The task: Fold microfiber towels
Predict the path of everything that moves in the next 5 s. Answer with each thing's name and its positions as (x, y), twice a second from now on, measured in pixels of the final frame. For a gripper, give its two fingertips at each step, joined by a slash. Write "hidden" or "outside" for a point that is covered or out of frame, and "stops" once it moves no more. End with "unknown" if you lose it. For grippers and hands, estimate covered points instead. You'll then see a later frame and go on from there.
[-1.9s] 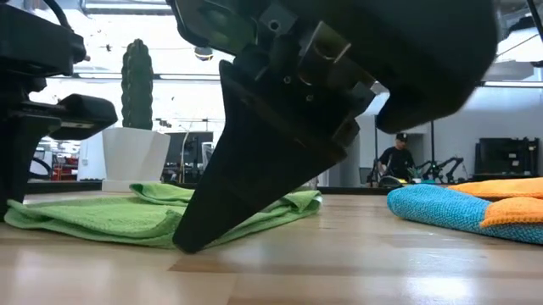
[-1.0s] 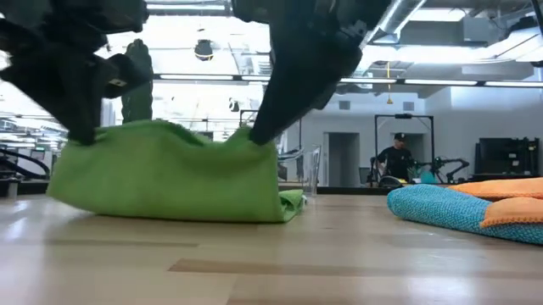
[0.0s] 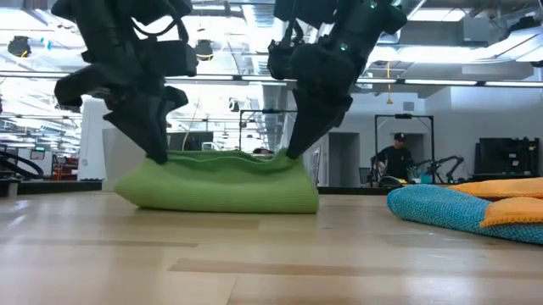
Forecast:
green microfiber towel: (221, 183) (222, 191) (222, 191) (225, 192) (241, 198) (259, 199) (267, 199) (273, 198) (255, 194) (263, 178) (258, 144)
robot's left gripper: (165, 162)/(165, 162) (183, 160)/(178, 162) (199, 119)/(196, 116) (169, 154)/(168, 154) (178, 204)/(178, 204) (197, 197)/(197, 197) (198, 195)/(198, 195) (201, 193)/(201, 193) (199, 193)/(199, 193) (187, 151)/(187, 150) (167, 72)/(167, 72)
robot's right gripper: (291, 156)/(292, 157) (299, 163)/(303, 164) (261, 144)/(269, 150) (270, 202)/(278, 202) (297, 153)/(308, 159) (315, 181)/(346, 188) (339, 191)/(369, 192) (342, 208)/(373, 206) (319, 220)/(339, 222) (316, 178)/(317, 178) (276, 78)/(277, 79)

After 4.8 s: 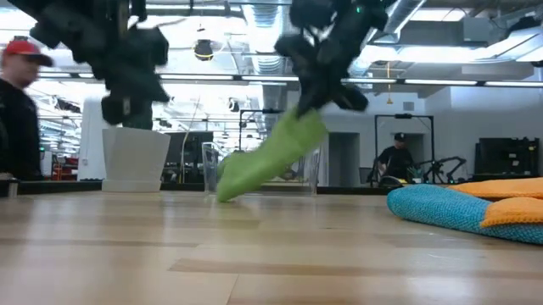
green microfiber towel: (270, 156) (241, 126) (234, 120) (242, 128) (245, 144) (245, 157) (244, 164) (262, 173) (277, 180) stops
robot's left gripper: (168, 98)/(168, 97) (164, 61)/(164, 60) (160, 69)/(160, 68) (161, 70)/(161, 70) (162, 71)/(162, 71) (162, 73)/(162, 72) (161, 78)/(161, 77) (161, 80)/(161, 79) (159, 84)/(159, 84) (158, 84)/(158, 84) (179, 62)/(179, 62)
robot's right gripper: (297, 117)/(299, 118) (251, 73)/(252, 74) (242, 78)/(243, 79) (258, 95)/(258, 96) (248, 109)/(249, 110) (240, 111)/(241, 112) (271, 135)/(272, 136) (289, 142)/(296, 146) (272, 133)/(277, 135) (268, 168)/(269, 168) (260, 144)/(261, 144)

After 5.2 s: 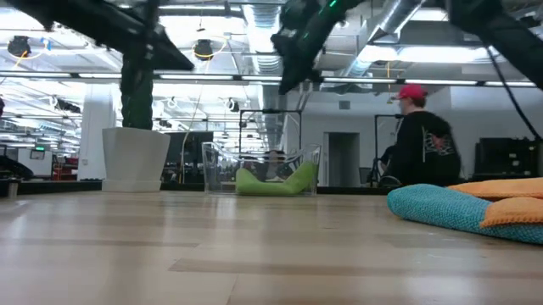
green microfiber towel: (277, 180) (277, 180) (277, 180) (266, 180) (264, 180) (264, 180) (264, 180) (266, 179) (278, 175) (314, 154) (311, 165)
clear plastic bin: (261, 169) (261, 169) (261, 169) (251, 169) (249, 169) (249, 169) (249, 169) (252, 169) (271, 164) (309, 142) (311, 152)
robot's left gripper: (198, 71)/(198, 71) (249, 114)/(249, 114) (251, 163)/(251, 163) (228, 169)/(228, 169) (238, 92)/(238, 92) (215, 24)/(216, 23) (213, 25)/(215, 24) (209, 27)/(211, 26) (209, 28)/(211, 26) (211, 26)/(213, 24) (215, 21)/(216, 19)
robot's right gripper: (280, 91)/(281, 92) (325, 30)/(326, 31) (342, 18)/(343, 19) (341, 20)/(342, 21) (360, 43)/(361, 44) (318, 109)/(327, 115) (305, 127)/(316, 134) (298, 152)/(308, 158) (313, 138)/(314, 138) (344, 105)/(344, 105) (344, 128)/(345, 129)

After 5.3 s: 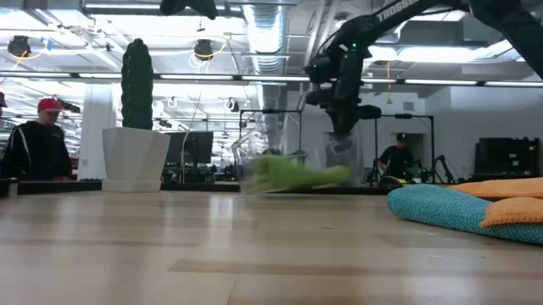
green microfiber towel: (297, 175) (287, 184) (287, 184) (289, 185) (303, 185) (299, 186) (308, 186) stops
clear plastic bin: (298, 162) (292, 169) (292, 169) (295, 169) (308, 169) (305, 169) (313, 170) stops
robot's left gripper: (215, 19)/(216, 17) (209, 21)/(211, 19) (204, 23)/(205, 21) (204, 22)/(206, 20) (204, 22)/(206, 20) (203, 18)/(204, 16) (199, 21)/(201, 20) (217, 14)/(218, 11) (278, 91)/(279, 89) (273, 166)/(275, 166) (255, 162)/(257, 162)
robot's right gripper: (335, 139)/(340, 140) (312, 108)/(320, 113) (287, 157)/(289, 159) (302, 188)/(303, 188) (288, 144)/(290, 144) (282, 184)/(284, 184) (277, 155)/(279, 156) (348, 84)/(348, 85) (382, 143)/(383, 143) (380, 143)/(381, 143) (392, 144)/(393, 145)

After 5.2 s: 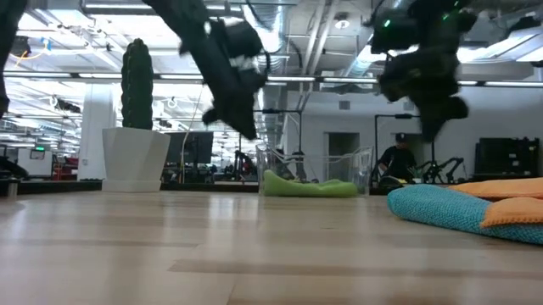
orange microfiber towel: (506, 201) (506, 201) (505, 200) (505, 193) (500, 168) (479, 106) (474, 108) (467, 107) stops
robot's left gripper: (252, 137)/(254, 136) (248, 46)/(251, 39) (227, 1)/outside outside outside outside (365, 71)/(362, 43) (376, 122)/(383, 110) (355, 134)/(360, 127) (359, 163)/(364, 161) (368, 177)/(375, 178)
robot's right gripper: (429, 142)/(431, 143) (479, 127)/(478, 132) (502, 190)/(500, 193) (489, 213)/(491, 211) (476, 122)/(476, 122) outside outside outside outside stops

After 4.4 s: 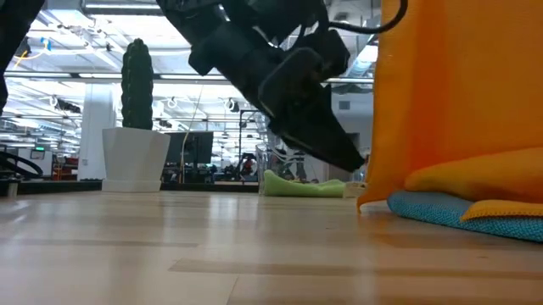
orange microfiber towel: (461, 107) (463, 107) (461, 107) (447, 107) (401, 113) (259, 96) (249, 113) (236, 118) (242, 152) (239, 179) (229, 201)
robot's left gripper: (356, 168)/(360, 165) (373, 173)/(379, 173) (385, 179)/(395, 181) (341, 202)/(341, 202) (231, 82)/(231, 82) (196, 30)/(196, 30) (145, 53)/(145, 53) (74, 72)/(74, 72) (84, 90)/(84, 90) (74, 114)/(74, 114) (59, 132)/(59, 132)
robot's right gripper: outside outside outside outside outside outside (297, 1)/(297, 1) outside/(339, 0) (368, 52)/(367, 57) (384, 24)/(380, 67) (349, 159)/(357, 181)

